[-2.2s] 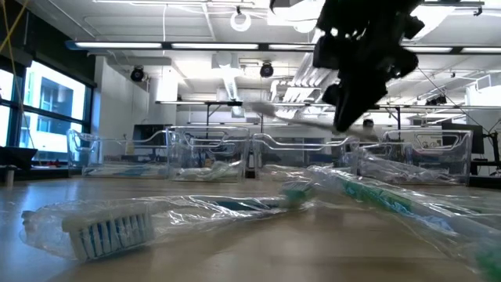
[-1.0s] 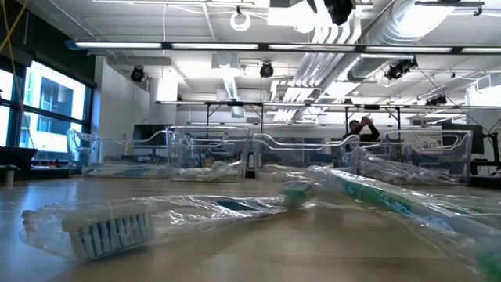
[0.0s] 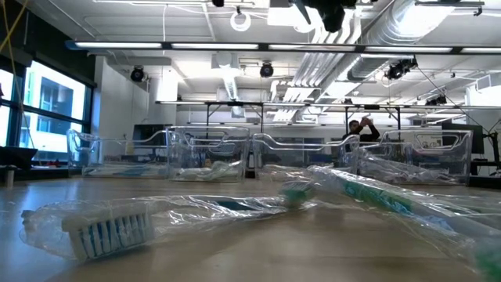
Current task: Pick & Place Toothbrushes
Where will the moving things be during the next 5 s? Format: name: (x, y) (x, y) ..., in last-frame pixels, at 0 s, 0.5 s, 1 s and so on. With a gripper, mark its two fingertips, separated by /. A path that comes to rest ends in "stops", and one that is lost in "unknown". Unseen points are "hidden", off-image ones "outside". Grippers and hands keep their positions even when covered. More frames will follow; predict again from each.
wrapped pale toothbrush: (298, 2) (294, 5) (294, 6) (294, 6) (293, 6) (290, 6) (287, 6) (285, 4) (251, 36) (220, 83) (214, 121)
robot's left gripper: outside outside outside outside outside outside outside outside (248, 15)/(249, 14) (226, 62)/(226, 62) (222, 100)/(222, 99)
robot's right gripper: outside (289, 1)/(289, 5) (289, 1)/(289, 5) (289, 2)/(289, 5) (289, 2)/(289, 5) (290, 6)/(290, 10) (300, 6)/(300, 19) (326, 7)/(326, 24) (338, 15)/(336, 31) (337, 32)/(336, 48) (331, 50)/(331, 63)

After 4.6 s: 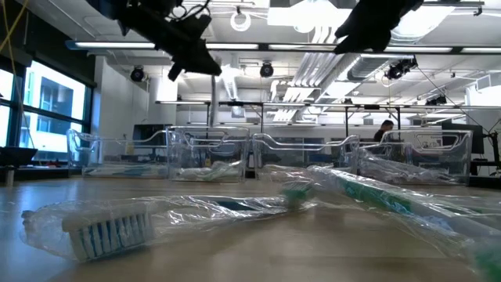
wrapped pale toothbrush: (214, 92) (214, 128) (214, 133) (211, 140) (208, 151) (211, 162) stops
robot's left gripper: (221, 72)/(221, 71) (222, 106)/(223, 105) (222, 120)/(223, 120) (221, 121)/(223, 120) (215, 126)/(221, 122) (215, 126)/(222, 121) (233, 100)/(238, 96) (240, 60)/(244, 54) (243, 25)/(246, 18) outside outside
robot's right gripper: (337, 37)/(336, 52) (331, 50)/(331, 63) (328, 46)/(328, 60) (328, 47)/(328, 60) (331, 50)/(330, 62) (331, 51)/(331, 63) (331, 50)/(331, 63) (331, 50)/(331, 63) (330, 49)/(331, 63) (329, 44)/(329, 60) (341, 24)/(335, 50)

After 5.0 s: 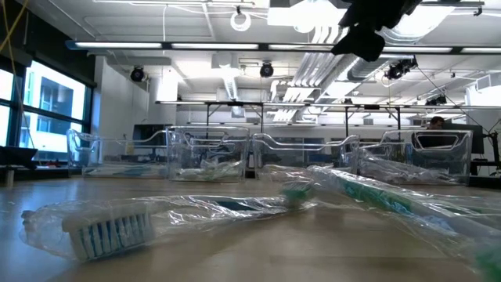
wrapped blue toothbrush: (470, 204) (470, 204) (470, 204) (470, 204) (470, 204) (470, 204) (470, 204) (470, 204) (470, 204) (473, 203) (444, 164)
robot's right gripper: (339, 28)/(334, 52) (346, 10)/(337, 42) (357, 22)/(355, 48) (375, 14)/(375, 28) outside (440, 114)/(440, 114) (453, 136)/(457, 140) (461, 174)/(478, 182) outside outside outside

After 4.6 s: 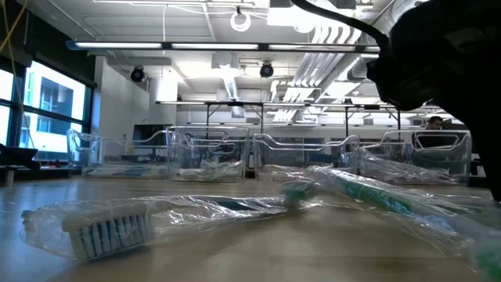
wrapped blue toothbrush: (474, 202) (432, 150) (390, 98) (348, 46) hidden hidden hidden hidden hidden (272, 1) (220, 14)
robot's right gripper: outside outside (462, 165)/(463, 166) (360, 54)/(361, 56) outside outside outside outside outside outside outside

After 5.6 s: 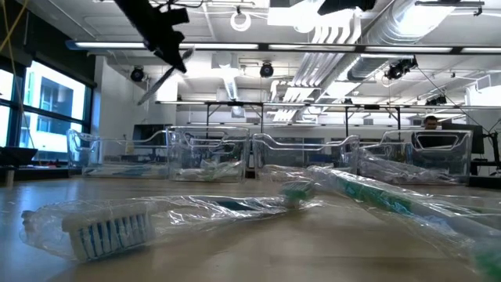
wrapped blue toothbrush: (166, 76) (146, 107) (138, 134) (132, 155) (129, 163) stops
robot's left gripper: (186, 69)/(187, 69) (164, 103)/(165, 103) (155, 138)/(155, 138) (154, 154)/(154, 155) (151, 137)/(152, 139) (214, 78)/(214, 78) outside outside outside outside outside
robot's right gripper: outside/(321, 14) (311, 6)/(313, 22) (311, 5)/(313, 22) (311, 5)/(314, 22) (311, 5)/(313, 22) (311, 5)/(313, 22) (310, 4)/(313, 21) outside/(326, 9) outside outside outside

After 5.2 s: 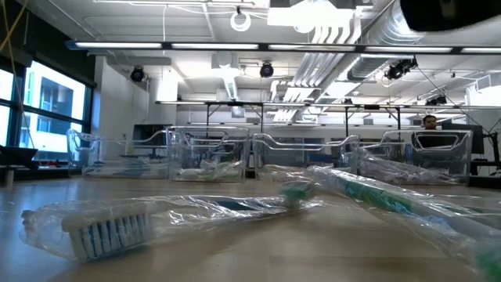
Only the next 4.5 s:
wrapped green toothbrush: (407, 207) (407, 207) (408, 206) (415, 201) (421, 196) (405, 197) (391, 198) stops
wrapped green toothbrush: (398, 201) (398, 201) (397, 198) (394, 185) (390, 172) (391, 186) (391, 199) (391, 199) (395, 200) (398, 200)
wrapped teal and white toothbrush: (166, 218) (166, 218) (166, 218) (167, 217) (168, 217) (170, 218) (171, 219) (171, 219) (173, 219) (176, 219)
robot's right gripper: outside (316, 109)/(356, 145) (311, 133)/(347, 156) (315, 175)/(346, 190) (321, 189)/(328, 192) (310, 139)/(314, 142) (337, 140)/(341, 145) (344, 127)/(360, 148) (346, 180)/(361, 192) (355, 206)/(362, 210)

